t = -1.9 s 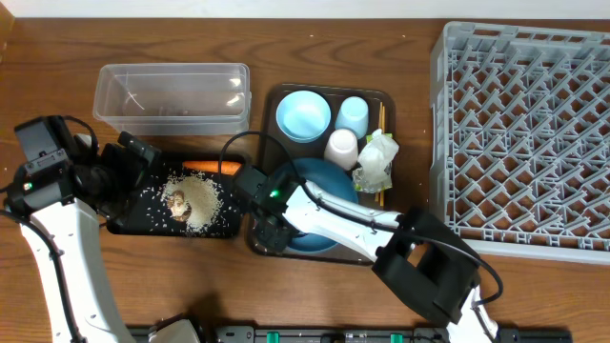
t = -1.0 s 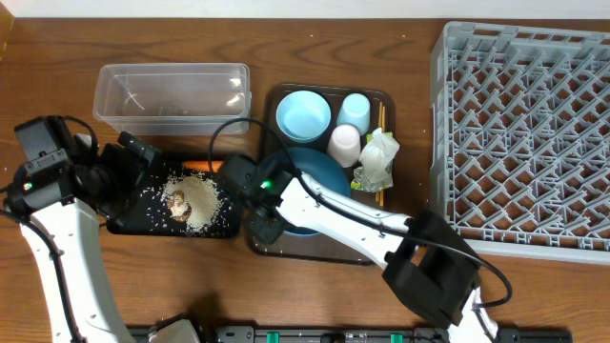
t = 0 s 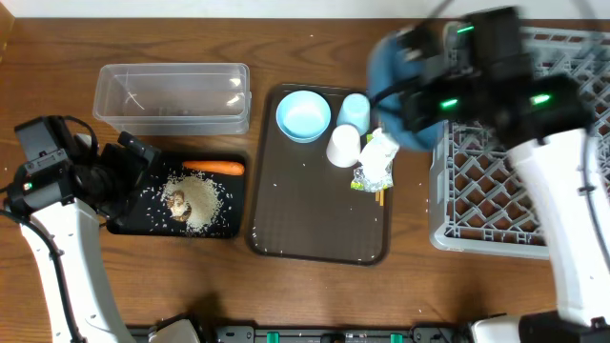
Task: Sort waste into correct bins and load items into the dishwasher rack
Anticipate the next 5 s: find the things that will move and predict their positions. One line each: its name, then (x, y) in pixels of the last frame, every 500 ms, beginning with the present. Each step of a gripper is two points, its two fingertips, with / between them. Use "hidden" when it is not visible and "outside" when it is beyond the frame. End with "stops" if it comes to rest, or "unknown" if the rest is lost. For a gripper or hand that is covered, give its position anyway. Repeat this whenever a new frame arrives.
dark blue plate: (407, 91) (539, 48) (521, 34) (487, 28) (479, 33) (492, 44) (501, 62) (510, 81) (518, 99) stops
robot's right gripper: (379, 98)/(379, 98) (527, 40)/(527, 40) (518, 27)/(518, 27) (479, 20)/(479, 20) (480, 21)/(480, 21) (493, 31)/(493, 31) (526, 44)/(526, 45) (582, 61)/(601, 80) (560, 55)/(600, 81) (386, 76)/(430, 76) (325, 124)/(370, 120)

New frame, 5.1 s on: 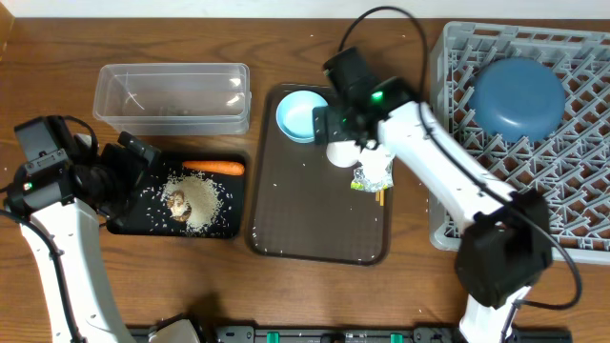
pale pink cup: (344, 146) (344, 146) (344, 146) (344, 146) (344, 141) (384, 132) (487, 129) (589, 126) (601, 132) (594, 137) (594, 137)
robot's right gripper: (320, 132)/(366, 128) (326, 143)/(370, 143) (334, 141)/(366, 142) (334, 136)/(362, 138) (337, 136)/(359, 137) (369, 92)/(395, 94) (565, 66)/(592, 81) outside outside (508, 44)/(551, 64) (357, 83)/(401, 74)

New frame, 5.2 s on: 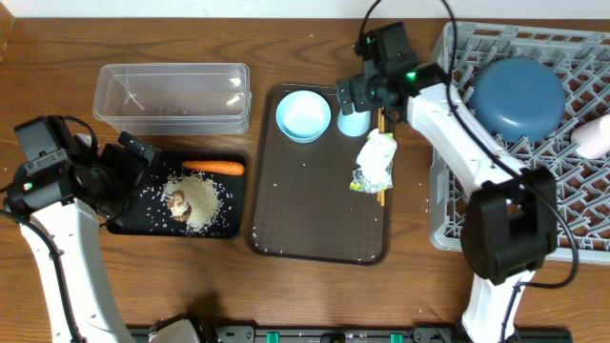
light blue cup: (354, 114) (354, 114) (354, 114) (354, 113) (358, 107) (398, 74) (563, 68) hidden hidden hidden hidden
robot's right gripper: (342, 95)/(384, 85) (340, 106)/(381, 96) (343, 110)/(376, 102) (346, 108)/(372, 102) (343, 109)/(364, 104) (396, 59)/(421, 57) (598, 46)/outside outside outside outside outside

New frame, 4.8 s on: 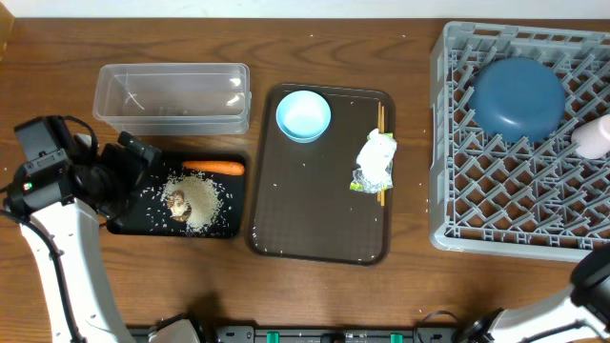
light blue bowl: (303, 116) (303, 116) (303, 116) (303, 116) (303, 116) (303, 116) (307, 119) (313, 123) (321, 118) (380, 111) (448, 129)
robot's right gripper: outside (486, 19)/(524, 29) (334, 99)/(376, 94) (294, 117)/(332, 110) (268, 129)/(300, 113) (276, 139)/(298, 125) (288, 145)/(304, 135) (298, 142)/(300, 141) (296, 129)/(296, 129) (350, 98)/(350, 98) (434, 110)/(434, 110)

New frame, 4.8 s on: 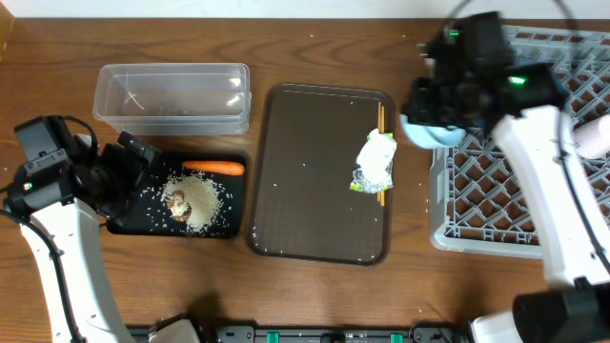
light blue bowl: (434, 119) (470, 143) (477, 144) (485, 145) (493, 146) (501, 146) (498, 146) (493, 142) (501, 145) (504, 157) (507, 170)
robot's right gripper: (406, 109)/(406, 109) (452, 122)/(452, 122) (490, 131)/(490, 131) (481, 130)/(481, 130) (494, 138)/(494, 138) (501, 134)/(501, 134) (494, 130)/(494, 130) (482, 134)/(482, 134) (483, 138)/(483, 138) (493, 151)/(509, 170) (488, 140)/(522, 162)

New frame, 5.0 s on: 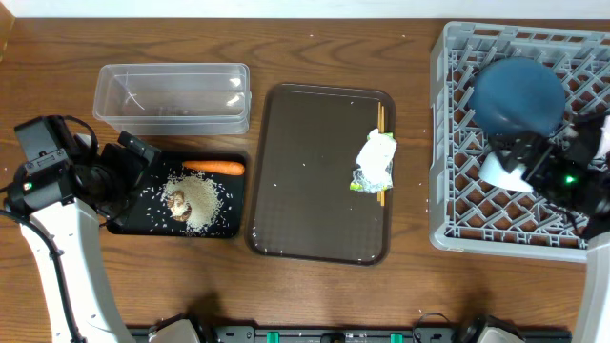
robot's left gripper: (137, 191)/(158, 148) (137, 191)/(158, 148) (137, 191)/(158, 148) (137, 191)/(158, 148) (137, 191)/(158, 148) (198, 179)/(223, 146) (304, 165)/(348, 163) (330, 177)/(372, 178) (338, 188)/(379, 191) (343, 180)/(372, 181) (347, 183)/(368, 182)
robot's right gripper: (488, 140)/(522, 162) (391, 156)/(429, 154) (361, 145)/(406, 144) (439, 93)/(494, 101) (456, 93)/(513, 104) stops

